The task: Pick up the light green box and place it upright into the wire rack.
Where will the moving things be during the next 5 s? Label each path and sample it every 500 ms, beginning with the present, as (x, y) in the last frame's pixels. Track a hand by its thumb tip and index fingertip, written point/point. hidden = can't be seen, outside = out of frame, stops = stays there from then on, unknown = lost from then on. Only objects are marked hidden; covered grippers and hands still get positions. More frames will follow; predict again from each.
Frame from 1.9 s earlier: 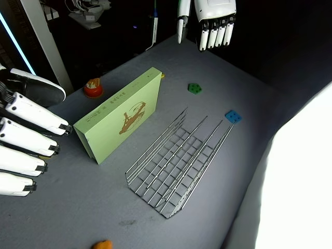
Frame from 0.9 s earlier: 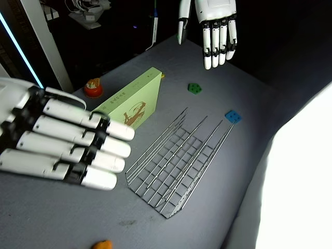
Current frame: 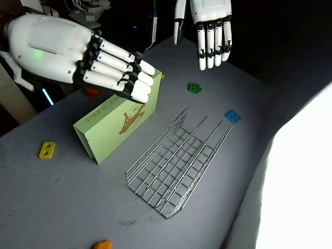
left robot hand: (113, 64)/(155, 72) (131, 64)/(168, 90) (136, 72)/(169, 97) (136, 78)/(170, 100) (129, 83)/(171, 99) (122, 87)/(171, 97) (117, 91)/(170, 99) (115, 93)/(162, 105) (115, 93)/(161, 105) (115, 94)/(154, 106) (115, 95)/(146, 105)

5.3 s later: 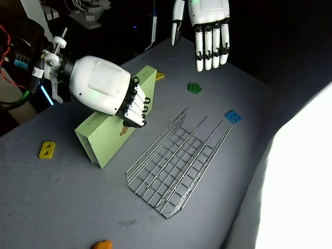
light green box: (120, 115) (126, 94) (140, 92) (160, 105) (164, 104) (163, 111) (166, 119) (168, 129) (166, 142) (169, 142) (170, 142)
left robot hand: (115, 95)/(140, 103) (112, 70)/(149, 75) (122, 66)/(169, 70) (145, 80)/(192, 84) (150, 79)/(195, 83) (150, 89)/(194, 92) (154, 102)/(193, 102) (157, 115)/(193, 114) (157, 130)/(193, 130) (155, 129)/(200, 130) (153, 119)/(207, 127)

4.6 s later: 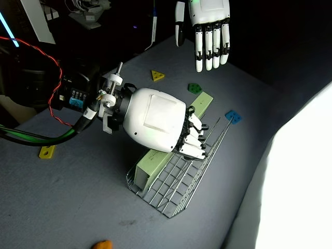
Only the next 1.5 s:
left robot hand: (154, 128)/(203, 130) (153, 117)/(209, 126) (116, 109)/(184, 117) (87, 126)/(156, 134)

